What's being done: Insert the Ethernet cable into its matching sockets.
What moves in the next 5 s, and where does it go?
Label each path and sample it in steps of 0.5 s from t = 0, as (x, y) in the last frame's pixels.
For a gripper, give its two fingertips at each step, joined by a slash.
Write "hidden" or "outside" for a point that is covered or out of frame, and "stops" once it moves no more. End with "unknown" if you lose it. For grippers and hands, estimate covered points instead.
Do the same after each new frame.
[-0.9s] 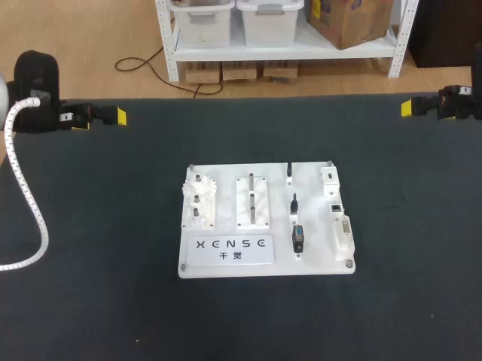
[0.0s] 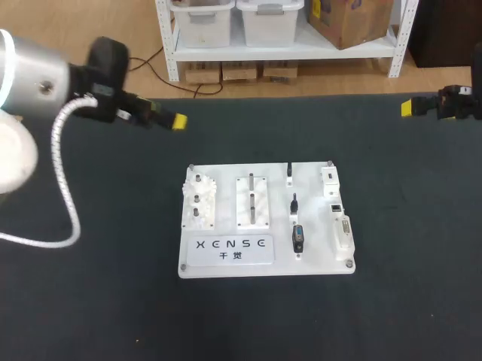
robot's left gripper: (152, 115)/(181, 128) (215, 142)/(230, 173) (228, 171)/(222, 213) (222, 177)/(210, 218) (213, 187)/(210, 227) stops
robot's right gripper: (401, 119)/(434, 122) (401, 119)/(435, 122) (401, 119)/(434, 122) (401, 119)/(434, 122) (401, 119)/(434, 122) (401, 119)/(434, 122) (370, 128)/(404, 123) (312, 166)/(355, 165) (282, 198)/(329, 193) (273, 203)/(319, 198) (274, 209)/(315, 205)

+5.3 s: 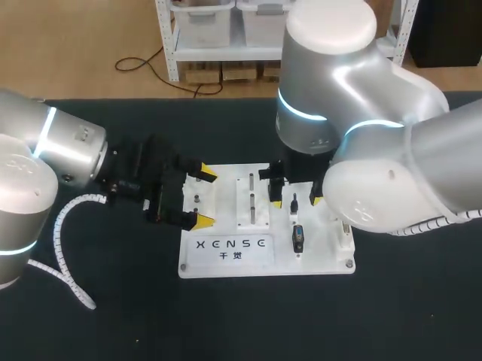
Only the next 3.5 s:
black Ethernet cable plug: (294, 205) (296, 205) (311, 194) (325, 187) (336, 195) (339, 197) stops
robot's right gripper: (281, 211)/(311, 208) (291, 212)/(299, 212) (296, 201)/(302, 200) (323, 193)/(330, 192) (332, 201)/(338, 201) (334, 204)/(341, 203) stops

